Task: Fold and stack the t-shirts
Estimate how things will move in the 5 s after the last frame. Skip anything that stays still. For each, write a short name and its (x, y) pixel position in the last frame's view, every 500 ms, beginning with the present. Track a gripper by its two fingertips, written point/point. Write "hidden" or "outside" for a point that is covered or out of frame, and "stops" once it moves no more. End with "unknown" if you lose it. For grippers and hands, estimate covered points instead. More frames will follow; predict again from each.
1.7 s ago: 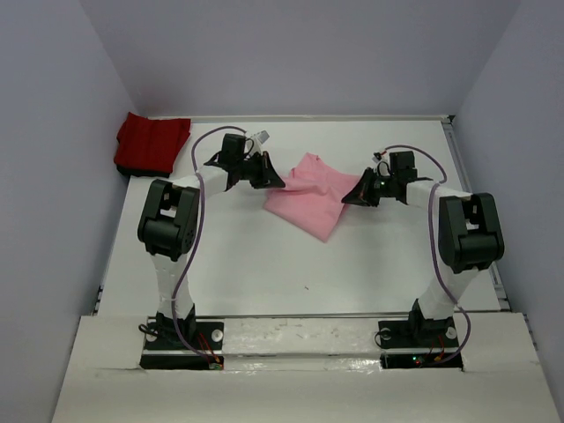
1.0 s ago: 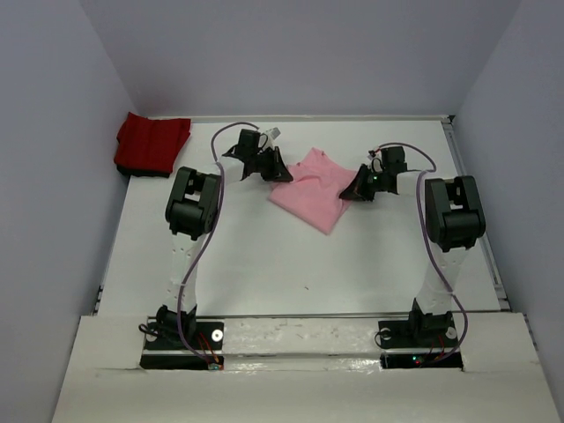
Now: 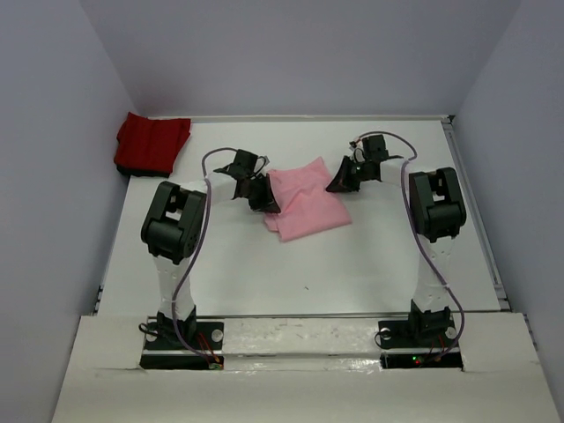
pink t-shirt: (307, 201) (302, 216) (298, 225) (298, 221) (299, 214) (297, 202) (295, 189) (296, 184) stops
robot's left gripper: (280, 211)/(280, 211) (274, 228)/(274, 228) (270, 229)/(270, 229) (274, 200)/(274, 200) (273, 198)/(273, 198) (264, 177)/(264, 177) (263, 177)/(264, 177) (247, 174)/(268, 166) (242, 175)/(264, 166) (250, 180)/(269, 172) (256, 178)/(275, 170)
robot's right gripper: (327, 191)/(327, 191) (326, 215)/(326, 215) (326, 213)/(326, 213) (327, 207)/(327, 207) (325, 195)/(325, 195) (324, 190)/(324, 190) (325, 179)/(328, 181) (320, 173)/(332, 177) (326, 176)/(340, 181) (331, 173)/(347, 180) (326, 173)/(340, 181)

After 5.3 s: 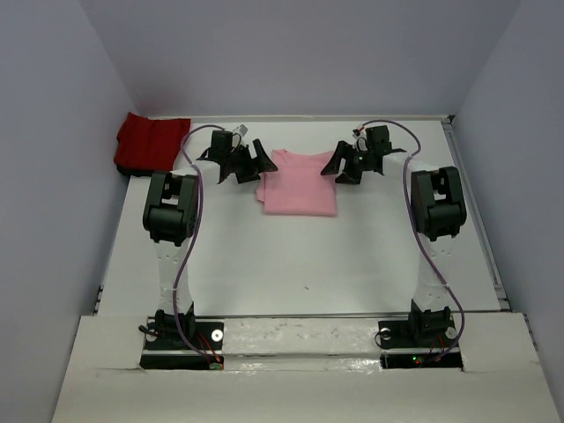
pink t-shirt: (299, 183) (299, 185) (299, 186) (299, 187) (300, 210) (301, 241) (303, 252) stops
robot's left gripper: (260, 177)/(277, 169) (267, 177)/(285, 170) (269, 179)/(277, 176) (274, 179)/(274, 179) (279, 197)/(280, 197) (272, 233)/(272, 232) (270, 246)/(270, 245) (266, 249)/(273, 246) (257, 248)/(280, 237) (250, 241)/(273, 232) (258, 237)/(274, 230)
robot's right gripper: (321, 174)/(335, 181) (319, 176)/(332, 183) (326, 183)/(329, 185) (328, 187)/(328, 187) (327, 204)/(327, 204) (336, 244)/(336, 244) (341, 248)/(341, 248) (338, 249)/(343, 250) (334, 246)/(348, 249) (333, 238)/(345, 240) (330, 233)/(339, 236)

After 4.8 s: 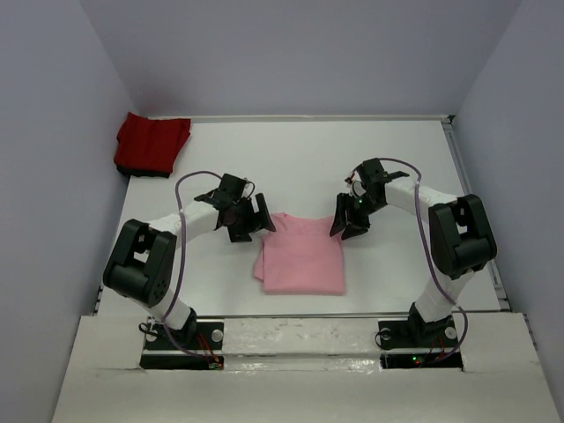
robot's left gripper: (252, 239)/(275, 230) (261, 237)/(275, 231) (267, 235)/(272, 233) (267, 237)/(274, 233) (260, 243)/(278, 235) (262, 243)/(276, 237) (263, 245)/(276, 239) (264, 246)/(276, 241) (269, 244)/(272, 243) (270, 244)/(270, 244) (268, 246)/(268, 246)
robot's right gripper: (331, 235)/(341, 238) (329, 233)/(338, 236) (332, 239)/(336, 240) (329, 238)/(338, 241) (331, 239)/(339, 242) (332, 241)/(339, 244) (333, 243)/(337, 245) stops

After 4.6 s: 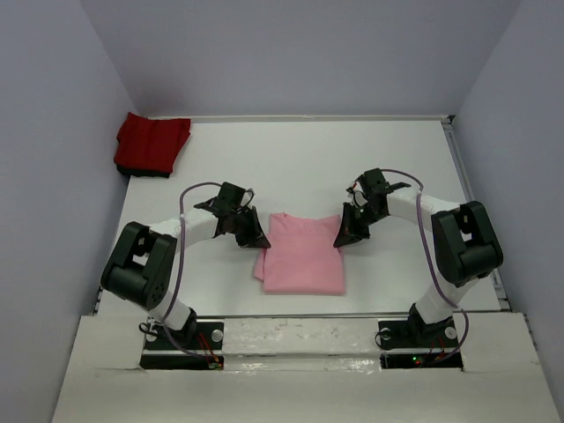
pink t-shirt: (302, 256) (302, 251) (302, 247) (301, 239) (302, 232) (304, 225) (304, 225) (305, 222) (306, 217) stops
robot's left gripper: (270, 245)/(270, 245) (266, 242)/(266, 242) (265, 230)/(265, 230) (268, 214)/(268, 214) (271, 211)/(271, 211) (275, 200)/(275, 200) (275, 198)/(275, 198) (274, 219)/(274, 219) (281, 207)/(281, 207) (273, 217)/(273, 217) (265, 228)/(265, 228)
robot's right gripper: (334, 246)/(334, 246) (338, 242)/(338, 242) (340, 237)/(340, 237) (340, 233)/(340, 233) (342, 228)/(342, 228) (343, 219)/(343, 219) (343, 218)/(343, 218) (341, 226)/(341, 226) (338, 222)/(338, 222) (331, 206)/(331, 206) (330, 206)/(330, 206)

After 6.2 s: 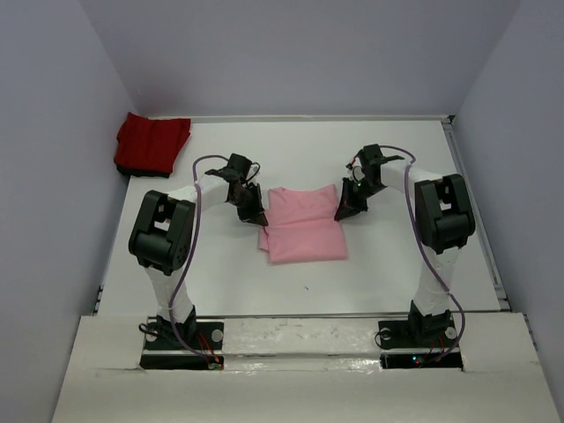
pink t-shirt: (303, 225) (303, 222) (302, 219) (301, 213) (303, 194) (298, 171) (296, 168) (298, 177) (301, 189) (299, 215) (297, 227)
robot's left gripper: (267, 224)/(267, 224) (270, 215)/(270, 215) (271, 211)/(271, 211) (267, 196)/(267, 196) (275, 180)/(275, 180) (263, 145)/(263, 145) (265, 153)/(265, 153) (266, 148)/(266, 148) (269, 186)/(269, 186) (259, 236)/(259, 236) (268, 196)/(268, 196)
robot's right gripper: (336, 219)/(336, 219) (337, 213)/(337, 213) (337, 211)/(337, 211) (338, 201)/(338, 201) (335, 184)/(335, 184) (334, 156)/(334, 156) (330, 161)/(330, 161) (329, 158)/(329, 158) (334, 189)/(334, 189) (343, 235)/(343, 235) (337, 217)/(337, 217)

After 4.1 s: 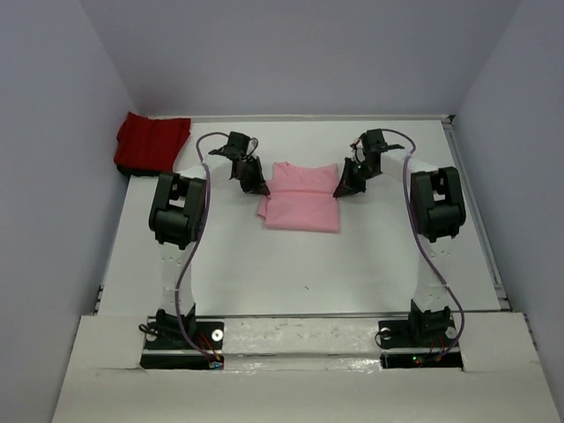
pink t-shirt: (301, 198) (299, 218) (298, 225) (299, 214) (300, 202) stops
robot's left gripper: (269, 194)/(269, 194) (259, 232)/(259, 232) (270, 195)/(270, 195) (275, 187)/(275, 187) (270, 185)/(270, 185) (257, 191)/(276, 184) (249, 181)/(272, 173) (252, 197)/(274, 190) (243, 195)/(266, 192) (248, 199)/(271, 195) (267, 192)/(287, 189)
robot's right gripper: (334, 197)/(334, 197) (343, 233)/(343, 233) (335, 211)/(335, 211) (329, 194)/(329, 194) (337, 191)/(337, 191) (331, 191)/(342, 194) (331, 189)/(345, 193) (331, 194)/(346, 198) (345, 186)/(363, 189) (349, 189)/(368, 192) (350, 191)/(368, 194)

